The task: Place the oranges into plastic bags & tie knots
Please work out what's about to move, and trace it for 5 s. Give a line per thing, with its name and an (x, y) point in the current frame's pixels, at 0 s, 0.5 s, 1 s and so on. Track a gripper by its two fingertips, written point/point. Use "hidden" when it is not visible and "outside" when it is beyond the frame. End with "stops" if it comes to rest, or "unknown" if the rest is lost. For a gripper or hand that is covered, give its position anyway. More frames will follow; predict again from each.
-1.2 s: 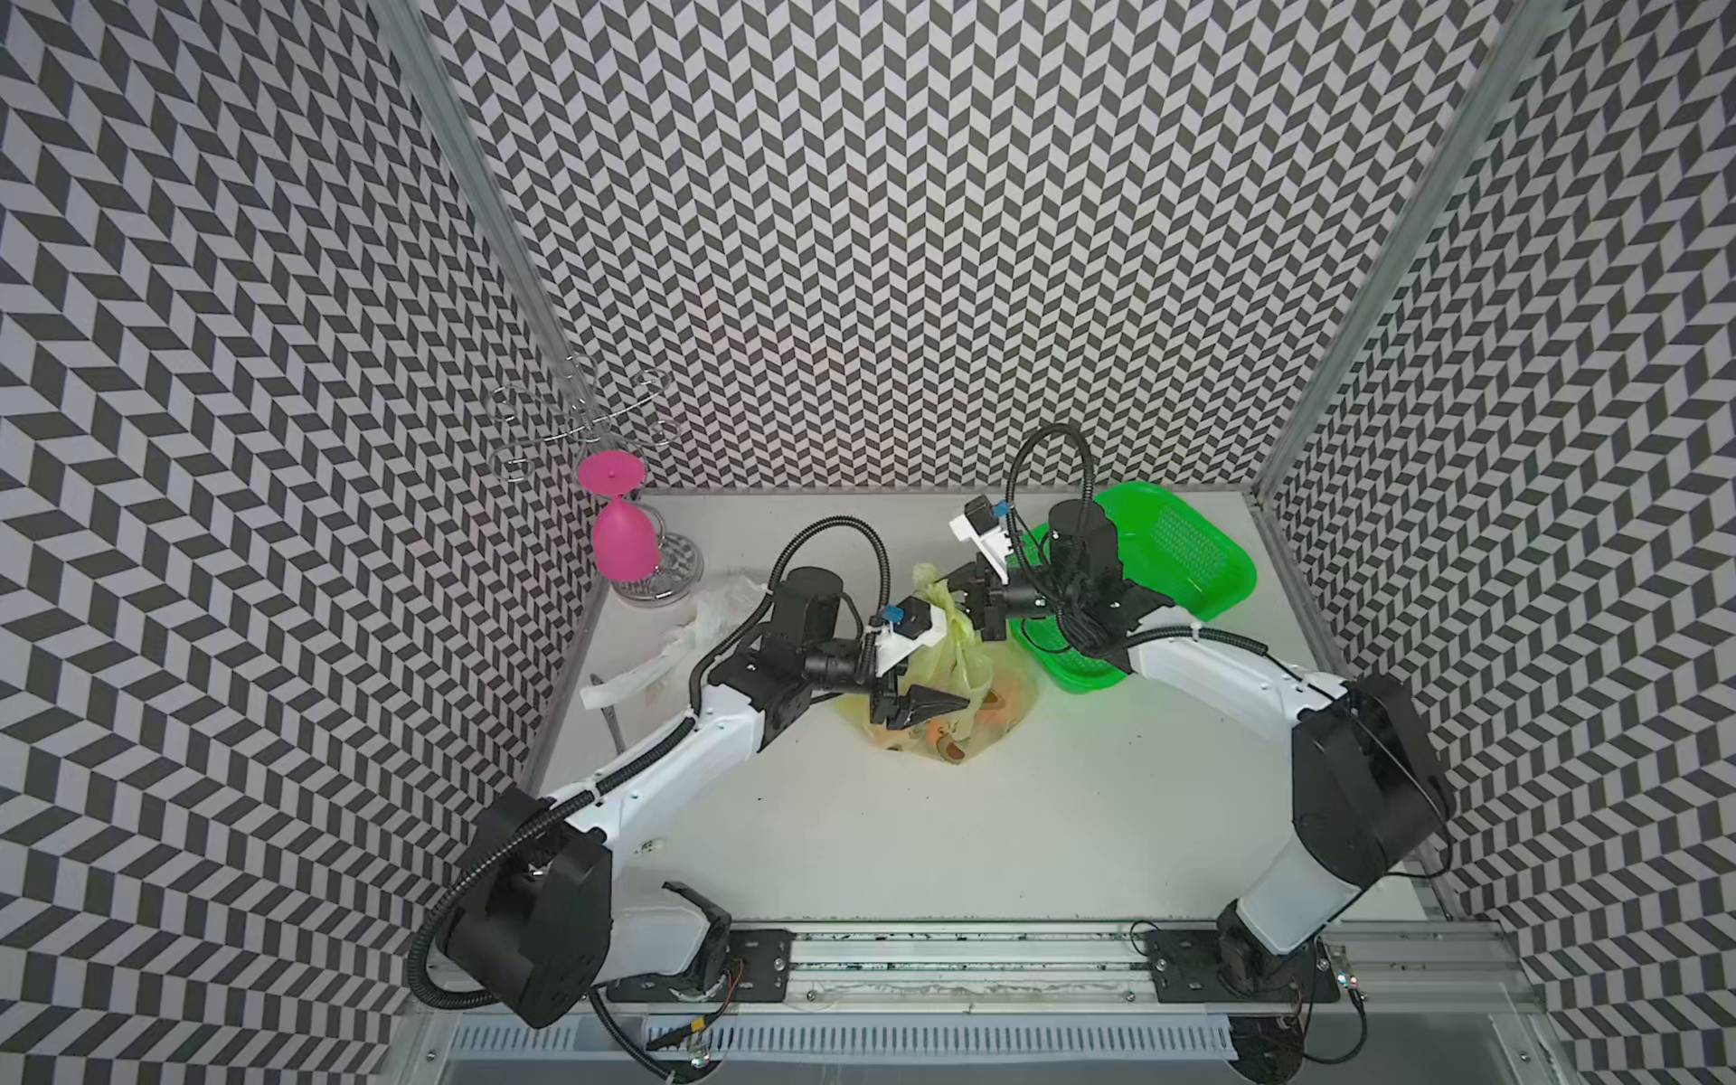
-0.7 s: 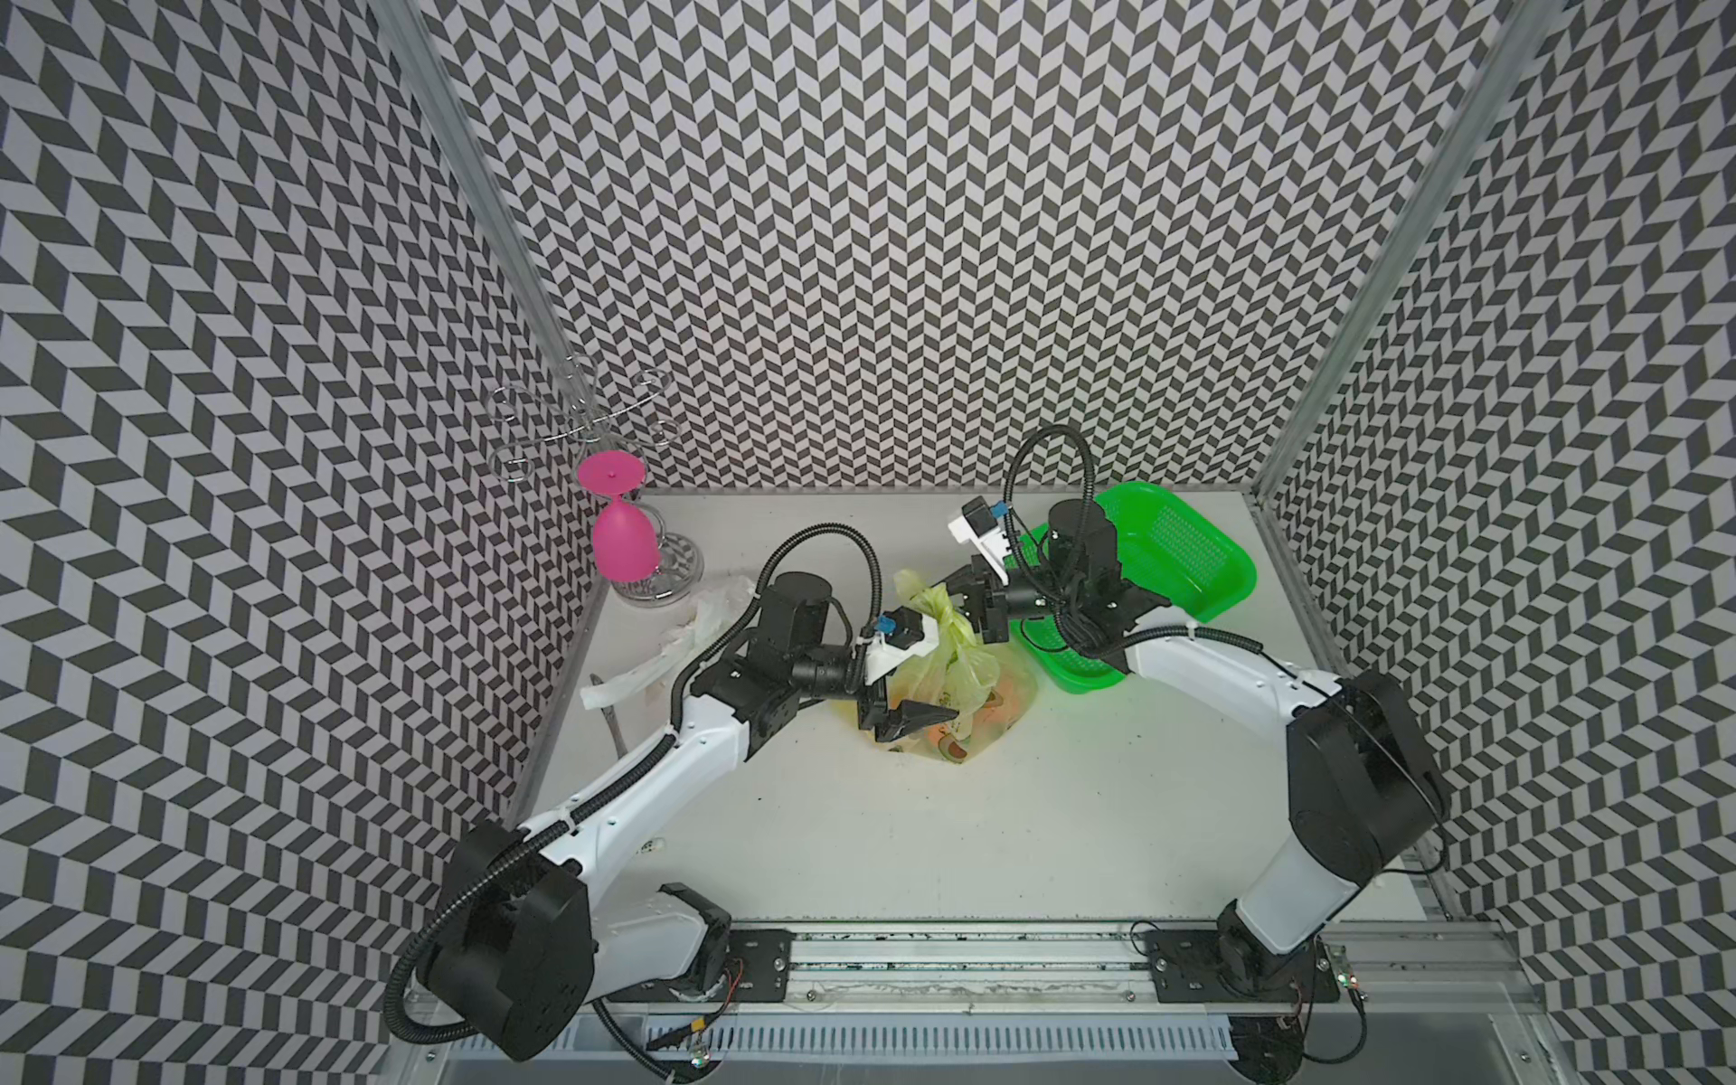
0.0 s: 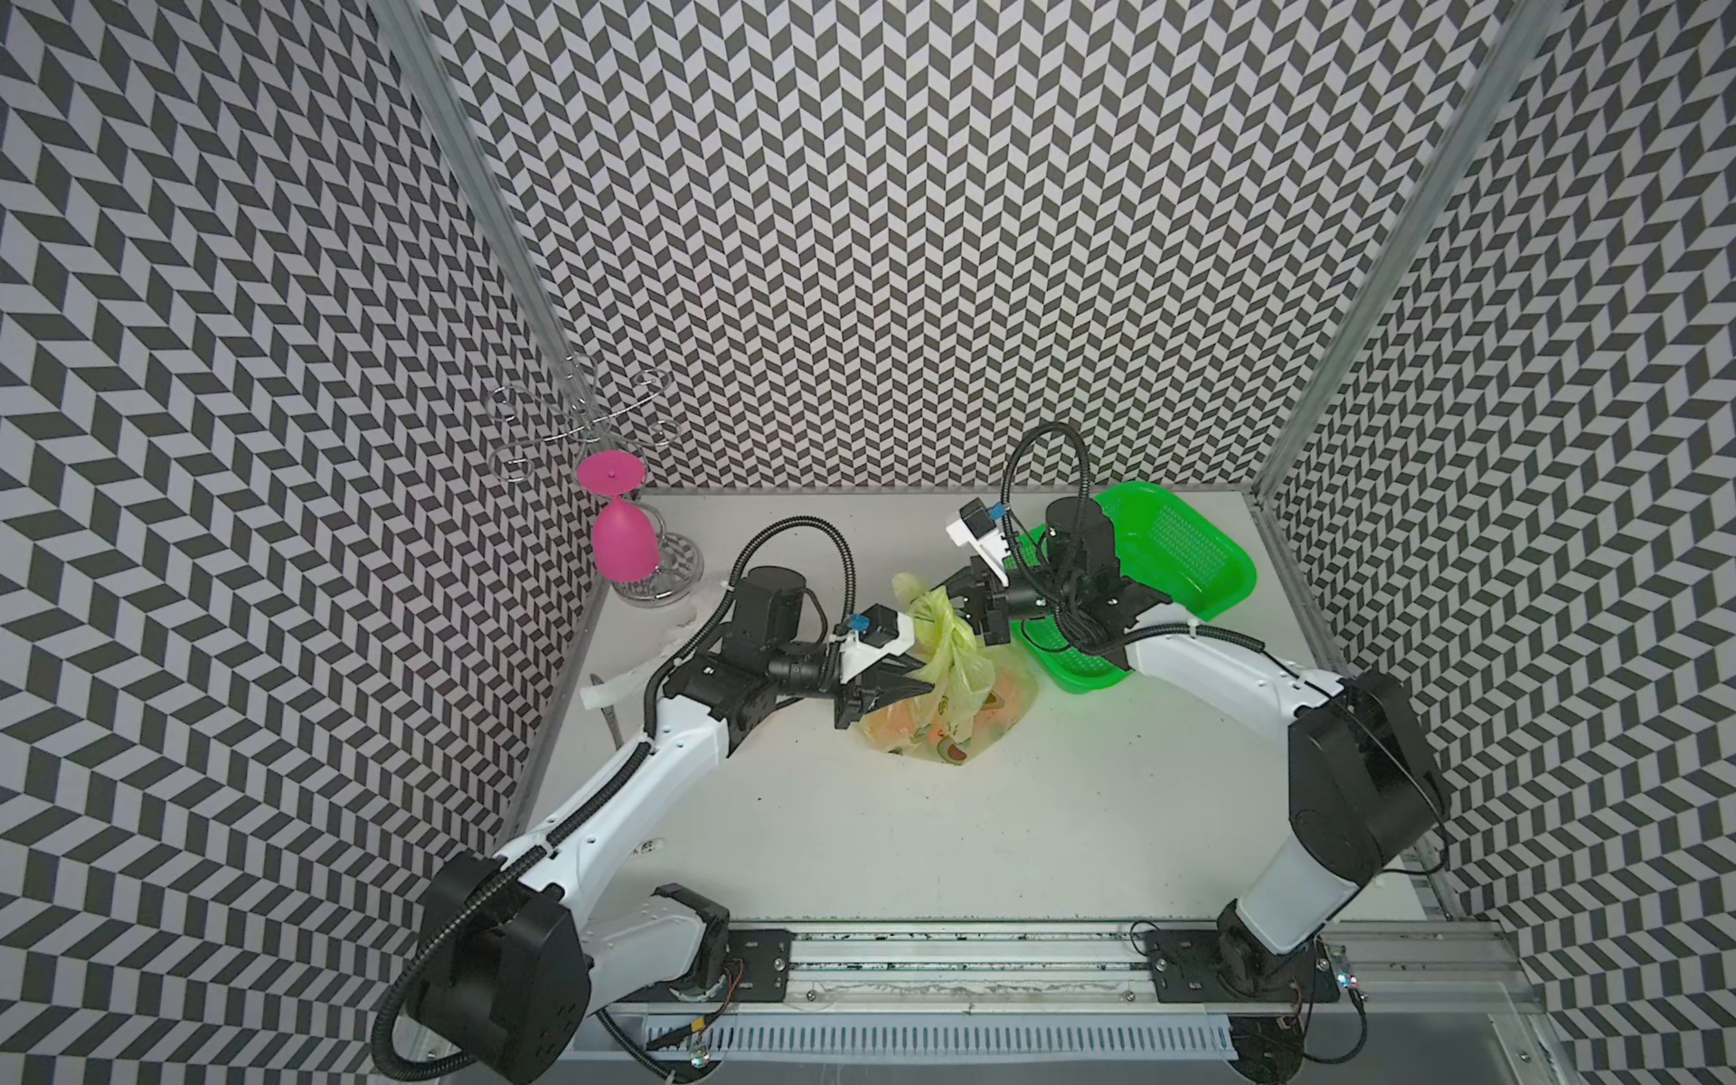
robot's left gripper: (931, 672)/(933, 687) (936, 657)/(942, 696) (877, 635)/(884, 674) (894, 630)/(897, 651) (916, 634)/(919, 652) (915, 629)/(917, 642) (916, 632)/(916, 634) (911, 626)/(911, 627) (908, 624)/(908, 624) stops
robot's right gripper: (911, 610)/(911, 609) (911, 606)/(911, 605) (911, 608)/(911, 607) (907, 615)/(907, 614) (907, 614)/(907, 613) (906, 615)/(906, 614) (905, 618)/(905, 617) (949, 606)/(953, 572) (947, 689)/(948, 618) (926, 668)/(932, 634) (974, 633)/(975, 631)

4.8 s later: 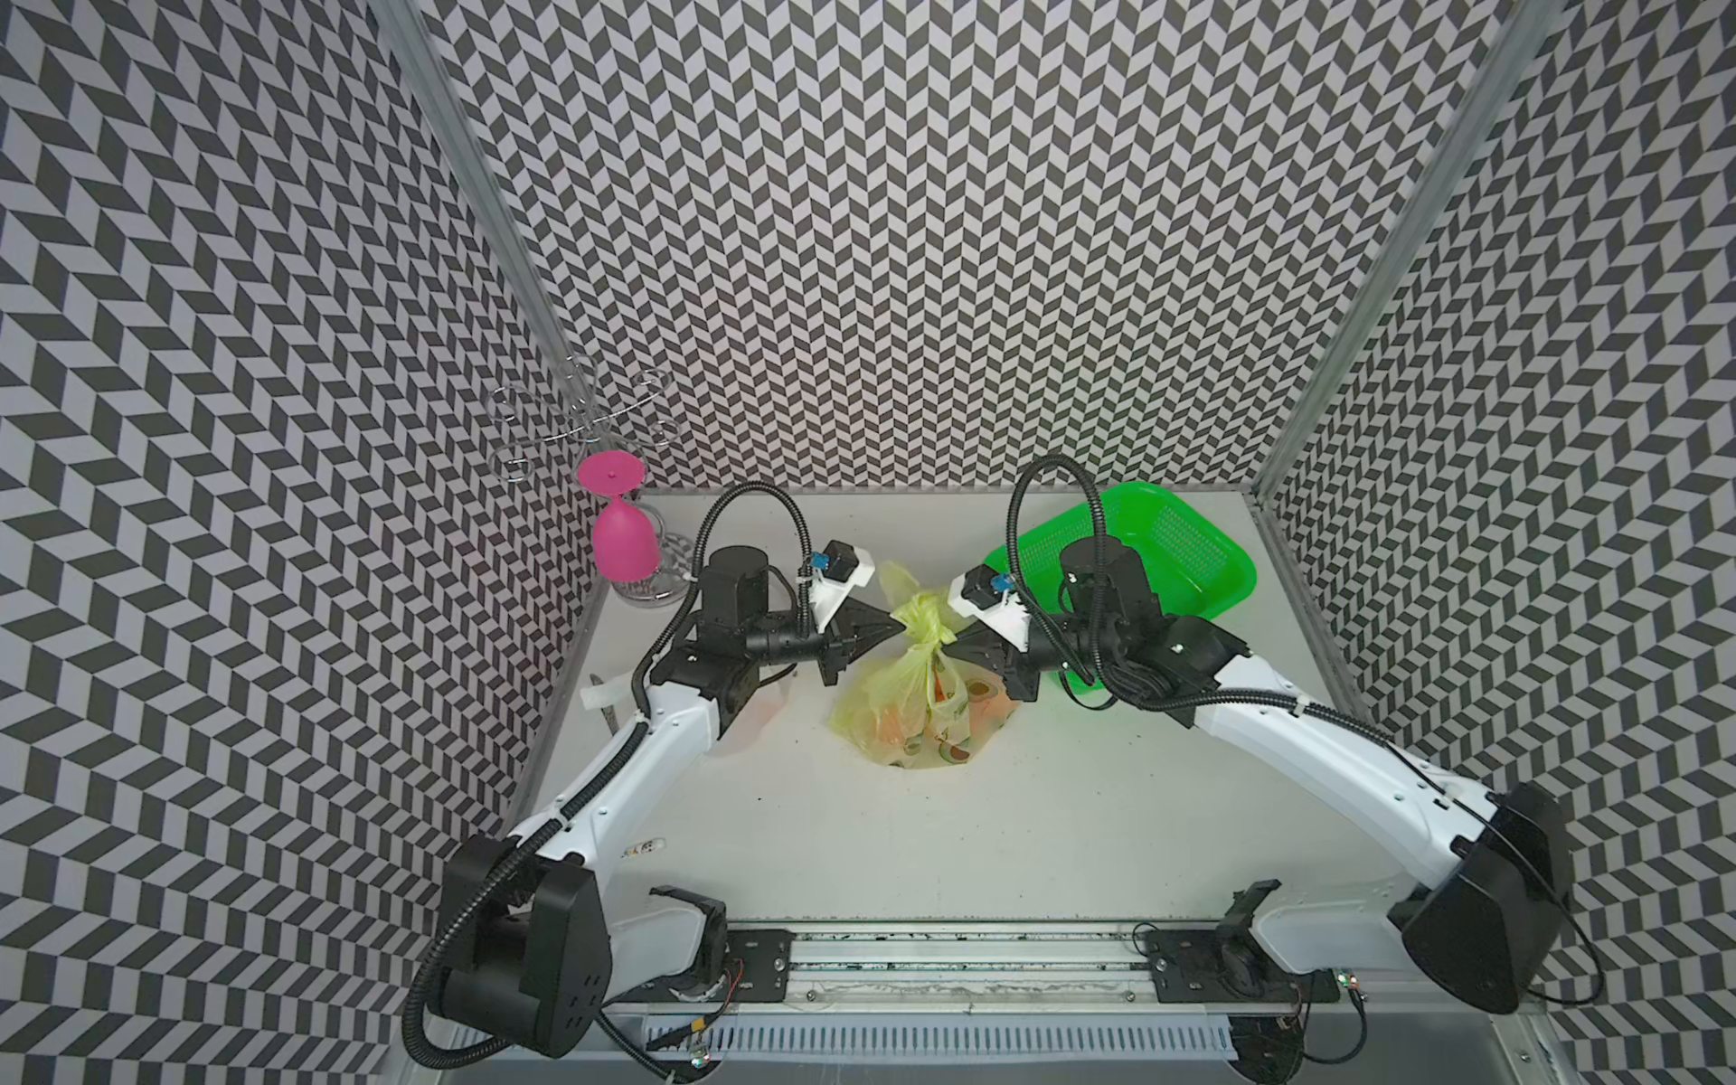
robot's left gripper: (905, 623)/(905, 623) (875, 608)/(876, 609) (826, 592)/(826, 593) (817, 607)/(824, 618) (856, 599)/(865, 638) (831, 646)/(832, 647) (759, 546)/(807, 597) (678, 633)/(746, 649) (692, 630)/(755, 638) (709, 643)/(773, 652) (705, 615)/(770, 621)
robot's right gripper: (945, 647)/(945, 645) (999, 630)/(999, 629) (1029, 654)/(1029, 653) (1020, 675)/(1021, 674) (1022, 677)/(1022, 676) (1042, 709)/(1043, 707) (1081, 648)/(1129, 593) (1171, 628)/(1244, 628) (1162, 626)/(1230, 631) stops

